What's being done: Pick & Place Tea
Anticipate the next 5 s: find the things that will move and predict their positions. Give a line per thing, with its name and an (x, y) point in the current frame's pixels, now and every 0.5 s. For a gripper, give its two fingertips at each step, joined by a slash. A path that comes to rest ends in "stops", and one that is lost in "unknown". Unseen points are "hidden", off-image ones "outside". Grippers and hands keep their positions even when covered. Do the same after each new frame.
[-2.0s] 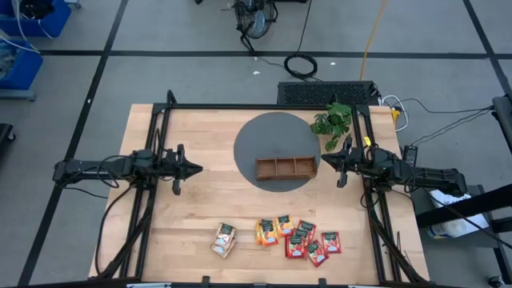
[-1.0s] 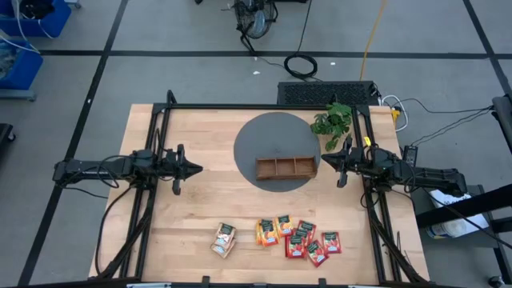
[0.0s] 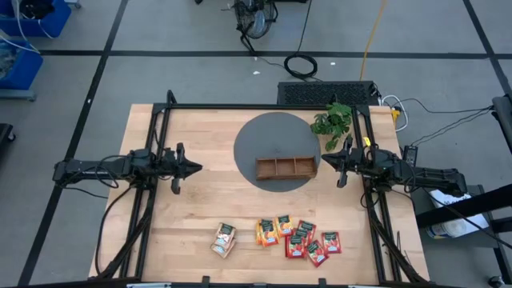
robot's left gripper: (204, 167)/(204, 168) (202, 160)/(202, 161) (230, 170)/(230, 171) (264, 205)/(264, 206) (263, 232)/(263, 233) (271, 225)/(271, 225) (287, 247)/(287, 248) stops
robot's right gripper: (321, 158)/(321, 158) (322, 155)/(322, 155) (322, 166)/(322, 166) (321, 178)/(321, 178) (322, 195)/(322, 195) (305, 210)/(305, 210) (308, 226)/(307, 223) (310, 235)/(308, 222) (308, 237)/(307, 225) stops

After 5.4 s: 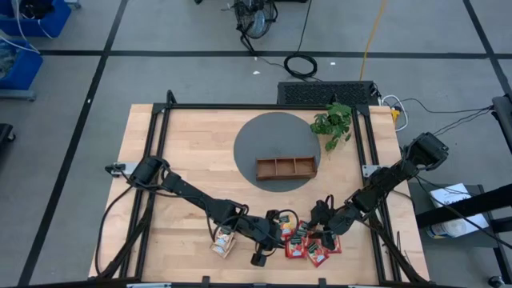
red tea packet: (294, 246) (294, 246) (294, 272) (294, 278) (294, 278) (294, 278) (294, 278) (293, 277) (296, 268) (299, 258) (303, 248)
red tea packet: (300, 240) (300, 240) (291, 256) (290, 260) (290, 261) (290, 261) (290, 261) (290, 261) (295, 251) (301, 239) (308, 226)
red tea packet: (305, 231) (305, 231) (304, 233) (304, 234) (301, 229) (298, 224) (298, 223) (298, 223) (298, 219) (298, 213) (298, 207)
red tea packet: hidden hidden (302, 243) (303, 239) (304, 236) (305, 235) (305, 235) (305, 235) (306, 229) (308, 220) (310, 212)
red tea packet: hidden hidden (290, 254) (290, 254) (290, 254) (290, 254) (290, 252) (290, 252) (293, 242) (297, 229) (301, 217)
robot's left gripper: (285, 245)/(285, 247) (285, 245)/(285, 247) (285, 245)/(284, 247) (284, 243)/(284, 245) (284, 242)/(284, 244) (283, 241)/(283, 244) (278, 260)/(277, 262) (278, 254)/(277, 256) (273, 259)/(273, 261) (276, 256)/(276, 258) (282, 259)/(281, 261)
robot's right gripper: (306, 238)/(306, 229) (305, 236)/(305, 227) (305, 240)/(304, 231) (303, 235)/(303, 229) (303, 220)/(303, 220) (307, 210)/(307, 210) (311, 231)/(311, 231) (295, 286)/(295, 286) (290, 276)/(290, 276) (296, 248)/(296, 248) (295, 250)/(295, 250)

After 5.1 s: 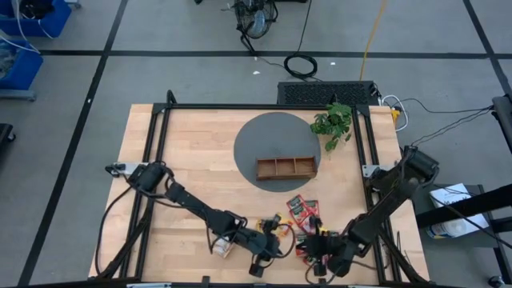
robot's left gripper: (283, 255)/(283, 258) (298, 242)/(298, 244) (306, 229)/(305, 231) (303, 229)/(303, 231) (306, 228)/(305, 230) (308, 225)/(307, 227) (307, 225)/(307, 227) (308, 224)/(308, 226) (308, 226)/(308, 227) (277, 233)/(276, 235) (251, 218)/(251, 220)
robot's right gripper: (296, 249)/(296, 248) (315, 227)/(315, 224) (322, 223)/(325, 216) (320, 226)/(322, 221) (321, 225)/(323, 219) (320, 224)/(321, 220) (318, 224)/(319, 221) (320, 226)/(321, 223) (319, 225)/(319, 225) (318, 220)/(318, 220) (318, 189)/(318, 189)

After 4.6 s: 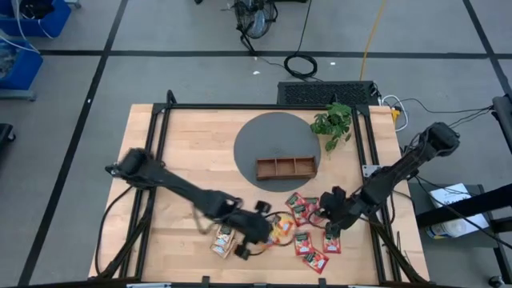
red tea packet: (318, 216) hidden hidden hidden hidden hidden (306, 161) stops
robot's left gripper: (270, 235)/(269, 237) (251, 214)/(250, 216) (250, 211)/(250, 213) (252, 204)/(252, 206) (252, 204)/(252, 206) (252, 204)/(252, 206) (252, 204)/(252, 206) (260, 218)/(260, 220) (263, 215)/(263, 217) (262, 215)/(262, 217) (259, 227)/(258, 229)
robot's right gripper: (319, 216)/(319, 216) (316, 180)/(316, 180) (312, 160)/(312, 160) (311, 158)/(311, 158) (312, 160)/(312, 160) (309, 161)/(309, 155) (312, 155)/(314, 147) (293, 213)/(291, 204) (297, 213)/(295, 205) (293, 211)/(291, 203) (280, 222)/(277, 214)

